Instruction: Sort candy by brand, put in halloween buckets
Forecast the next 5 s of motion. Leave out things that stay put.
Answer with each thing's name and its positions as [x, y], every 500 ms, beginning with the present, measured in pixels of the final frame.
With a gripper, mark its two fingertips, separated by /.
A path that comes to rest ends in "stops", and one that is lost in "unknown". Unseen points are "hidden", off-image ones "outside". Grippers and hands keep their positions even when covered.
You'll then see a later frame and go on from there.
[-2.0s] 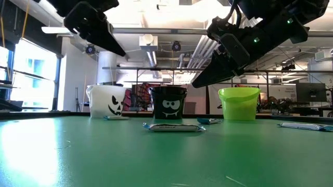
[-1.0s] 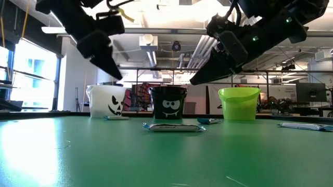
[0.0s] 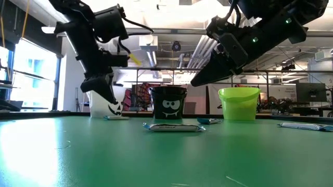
white candy bar with blue ends: [117, 118] [117, 118] [117, 118] [117, 118] [115, 111] [121, 113] [121, 98] [115, 76] hidden hidden hidden
robot's left gripper: [114, 101]/[114, 102] [118, 97]/[118, 97] [116, 95]/[114, 98] [109, 113]/[103, 119] [105, 121]/[105, 121] [116, 106]/[116, 106] [119, 83]/[119, 83] [113, 61]/[113, 61] [109, 67]/[109, 67] [112, 85]/[112, 85] [111, 87]/[111, 88]

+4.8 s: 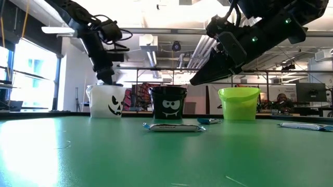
robot's left gripper: [113, 87]/[113, 87] [117, 78]/[118, 80] [135, 61]/[137, 62] [148, 50]/[150, 50] [154, 40]/[155, 39] [145, 52]/[145, 51] [144, 50]/[145, 49] [144, 50]/[144, 50] [143, 53]/[144, 52] stops
robot's right gripper: [191, 82]/[193, 83] [191, 82]/[193, 83] [191, 82]/[193, 84] [191, 82]/[194, 83] [192, 83]/[194, 84] [200, 91]/[203, 91] [251, 103]/[252, 104] [303, 117]/[310, 115] [317, 118]/[313, 115] outside/[319, 123] [325, 131]/[324, 130]

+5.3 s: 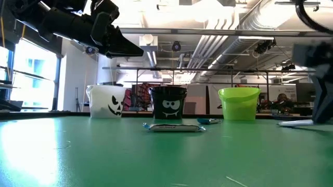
white candy bar with blue ends: [303, 123] [277, 108] [233, 100] [196, 83] [207, 100] [229, 126] [235, 129] [235, 129] [234, 129] [233, 129] [242, 129]
robot's left gripper: [143, 53]/[143, 53] [143, 53]/[143, 52] [143, 49]/[142, 47] [158, 54]/[157, 47] [181, 65]/[185, 57] [185, 64]/[189, 56] [178, 76]/[180, 70] stops
robot's right gripper: [320, 123]/[320, 123] [286, 89]/[286, 89] [236, 76]/[236, 76] [198, 59]/[198, 59] [193, 52]/[193, 52] [188, 44]/[188, 44] [238, 85]/[238, 88] [240, 123]/[243, 122] [235, 131]/[237, 129] [232, 121]/[232, 121] [259, 130]/[257, 127]

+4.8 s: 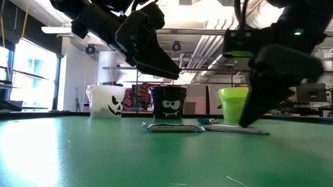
white candy bar with blue ends: [235, 129] [253, 129] [253, 129] [253, 129] [252, 129] [250, 129] [242, 128] [237, 128] [236, 128] [233, 127] [227, 126]
robot's left gripper: [178, 77]/[178, 71] [179, 81]/[178, 75] [182, 110]/[183, 102] [182, 105]/[185, 93] [198, 113]/[206, 96] [190, 121]/[200, 105] [190, 127]/[200, 112] [191, 127]/[201, 111] [197, 130]/[207, 115] [193, 131]/[204, 117] [196, 127]/[207, 114]
robot's right gripper: [243, 125]/[243, 124] [258, 125]/[255, 119] [256, 128]/[253, 124] [267, 104]/[267, 104] [281, 129]/[281, 129] [270, 115]/[270, 115] [270, 129]/[270, 129] [264, 115]/[264, 115] [261, 126]/[261, 126] [260, 114]/[260, 114] [265, 132]/[265, 132]

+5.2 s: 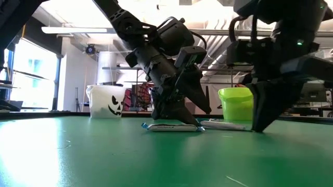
white candy bar with blue ends: [224, 125] [218, 123] [218, 119] [219, 118] [197, 100] [169, 79] [141, 64] [118, 75] hidden hidden hidden
robot's left gripper: [196, 128]/[207, 114] [200, 127]/[210, 113] [202, 122]/[208, 112] [204, 118]/[206, 115] [201, 104]/[202, 102] [170, 69]/[171, 68] [128, 61]/[129, 60] [109, 76]/[110, 76] [103, 84]/[104, 84] [107, 78]/[111, 79] [125, 56]/[129, 55]
robot's right gripper: [256, 130]/[256, 130] [240, 127]/[240, 127] [242, 127]/[242, 127] [241, 127]/[241, 127] [252, 123]/[252, 123] [236, 114]/[236, 114] [231, 112]/[231, 112] [228, 111]/[228, 111] [227, 110]/[227, 110] [217, 113]/[217, 113] [211, 99]/[211, 99]

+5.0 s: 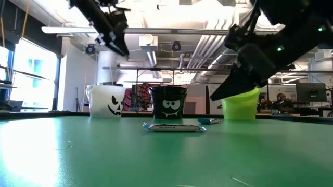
white candy bar with blue ends: [209, 121] [209, 121] [209, 121] [196, 110] [173, 94] [150, 93] [135, 121] stops
robot's left gripper: [125, 56]/[129, 55] [134, 42]/[135, 41] [134, 38]/[134, 35] [134, 36]/[133, 32] [133, 39]/[133, 38] [131, 27]/[131, 27] [128, 18]/[128, 18] [116, 24]/[116, 24] [114, 29]/[114, 29] [113, 31]/[113, 31] [109, 24]/[109, 24]
robot's right gripper: [211, 99]/[211, 99] [206, 113]/[207, 109] [207, 123]/[208, 121] [199, 111]/[199, 111] [172, 77]/[172, 77] [150, 55]/[150, 55] [155, 74]/[155, 74] [140, 108]/[142, 107] [139, 119]/[141, 117] [146, 126]/[147, 125] [147, 125]/[148, 125]

